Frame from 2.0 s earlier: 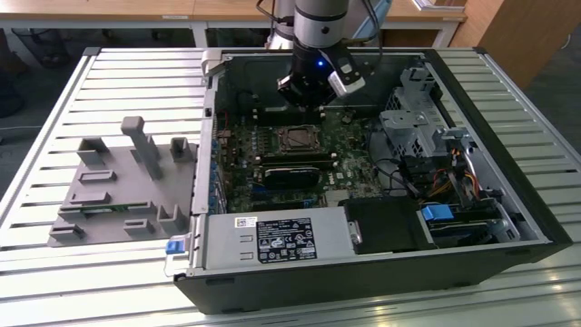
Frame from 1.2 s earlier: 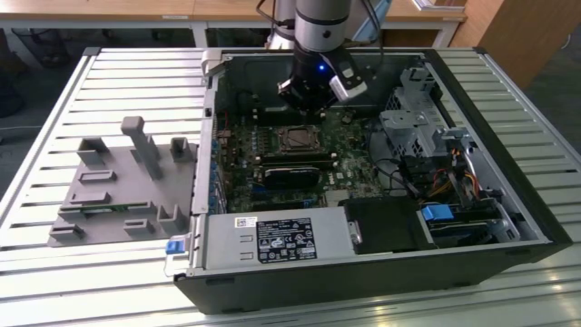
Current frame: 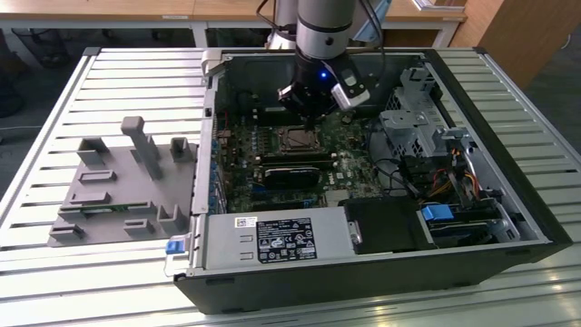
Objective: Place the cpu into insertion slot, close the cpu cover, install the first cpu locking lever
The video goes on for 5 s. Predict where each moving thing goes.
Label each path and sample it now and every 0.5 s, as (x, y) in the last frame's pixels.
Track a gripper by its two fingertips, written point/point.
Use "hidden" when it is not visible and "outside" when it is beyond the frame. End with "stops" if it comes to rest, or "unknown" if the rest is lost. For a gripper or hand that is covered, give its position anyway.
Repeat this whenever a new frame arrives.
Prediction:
metal cpu locking lever: (312, 141) (312, 141) (311, 141) (310, 141) (310, 141) (307, 141) (304, 142) (302, 142) stops
gripper: (308, 133)/(308, 133) (309, 137)/(309, 137) (309, 139)/(309, 139) (310, 143)/(309, 143) (306, 144)/(306, 144) (301, 146)/(301, 146) (296, 149)/(296, 149) (294, 150)/(294, 150) (294, 151)/(293, 151) (292, 153)/(291, 153) (289, 154)/(289, 154)

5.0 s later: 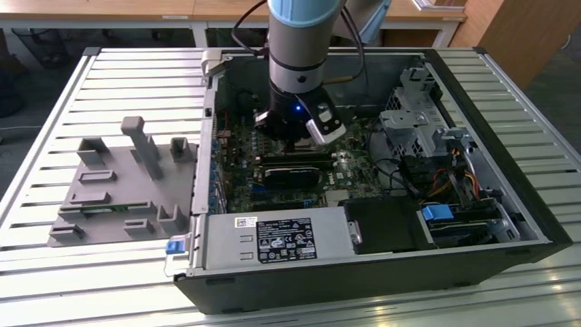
gripper: (289, 154)/(289, 154) (287, 157)/(287, 157) (285, 158)/(285, 159) (284, 160)/(284, 160) (283, 160)/(282, 160) (282, 161)/(282, 161) (282, 161)/(282, 161) stops

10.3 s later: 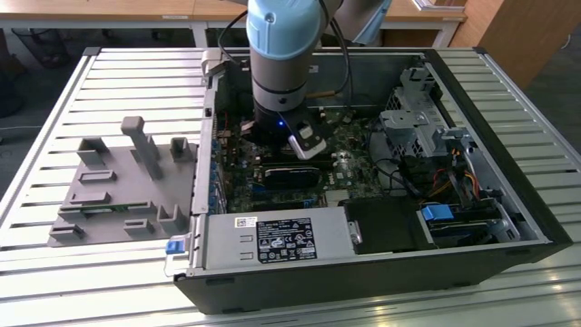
gripper: (276, 157)/(276, 157) (276, 157)/(276, 157) (276, 156)/(275, 156) (275, 156)/(275, 156) (275, 155)/(274, 155) (274, 154)/(274, 154) (273, 154)/(273, 154) (273, 154)/(273, 154) (273, 151)/(273, 151) (273, 147)/(273, 147) (273, 143)/(273, 143)

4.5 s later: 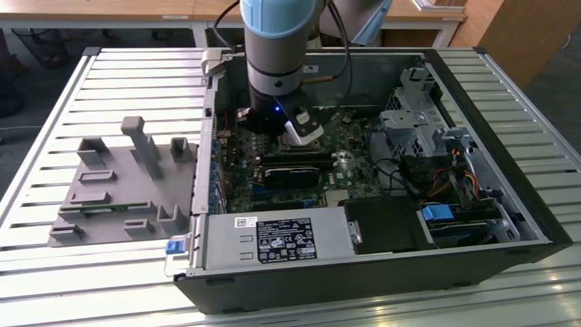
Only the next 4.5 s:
gripper: (273, 147)/(273, 147) (273, 143)/(273, 143) (273, 137)/(273, 137) (275, 135)/(275, 135) (282, 134)/(282, 135) (289, 134)/(289, 134) (294, 134)/(293, 134) (295, 137)/(294, 137) (295, 140)/(295, 140) (295, 143)/(295, 143)

